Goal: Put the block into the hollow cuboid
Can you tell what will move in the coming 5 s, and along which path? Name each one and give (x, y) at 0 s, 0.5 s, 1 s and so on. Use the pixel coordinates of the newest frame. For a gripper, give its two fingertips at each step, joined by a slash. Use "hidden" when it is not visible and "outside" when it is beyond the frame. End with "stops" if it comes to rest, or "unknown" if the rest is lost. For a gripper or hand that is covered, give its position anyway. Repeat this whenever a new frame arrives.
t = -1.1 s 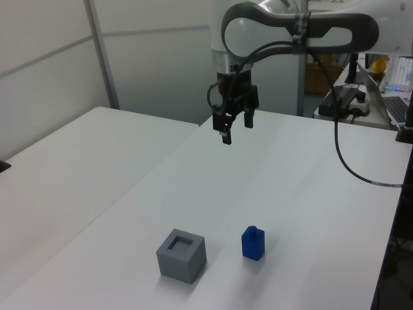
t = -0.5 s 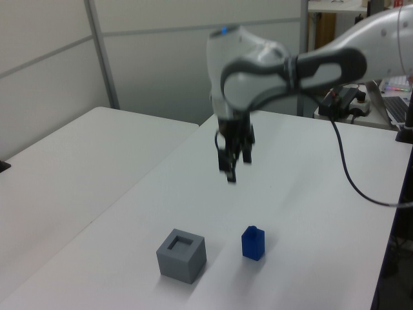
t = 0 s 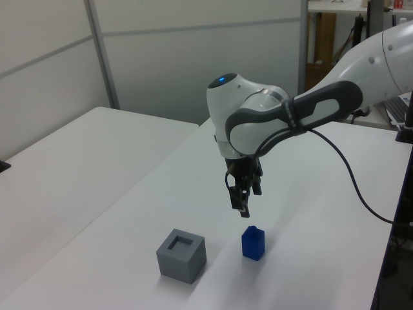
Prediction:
blue block: (253, 243) (253, 243) (254, 242) (252, 234) (233, 218) (199, 214) (179, 226) (179, 230) (183, 232) (183, 234) (180, 234)
gripper: (258, 197)/(246, 218) (259, 215)/(248, 238) (262, 222)/(252, 246) (258, 230)/(253, 244) (241, 215)/(234, 227) (208, 207)/(199, 217) (184, 223)/(175, 233) (187, 225)/(179, 237) (189, 226)/(181, 238) (191, 229)/(183, 241) (187, 228)/(179, 240)

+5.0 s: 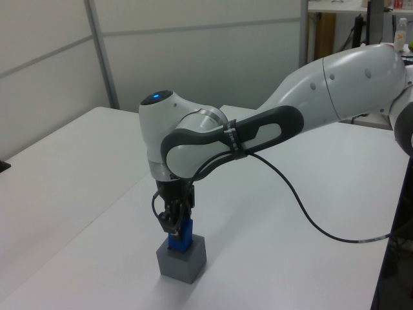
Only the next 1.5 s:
gripper: (187, 228)/(178, 240) (188, 230)/(178, 242) (190, 230)/(177, 245) (204, 180)/(183, 198)

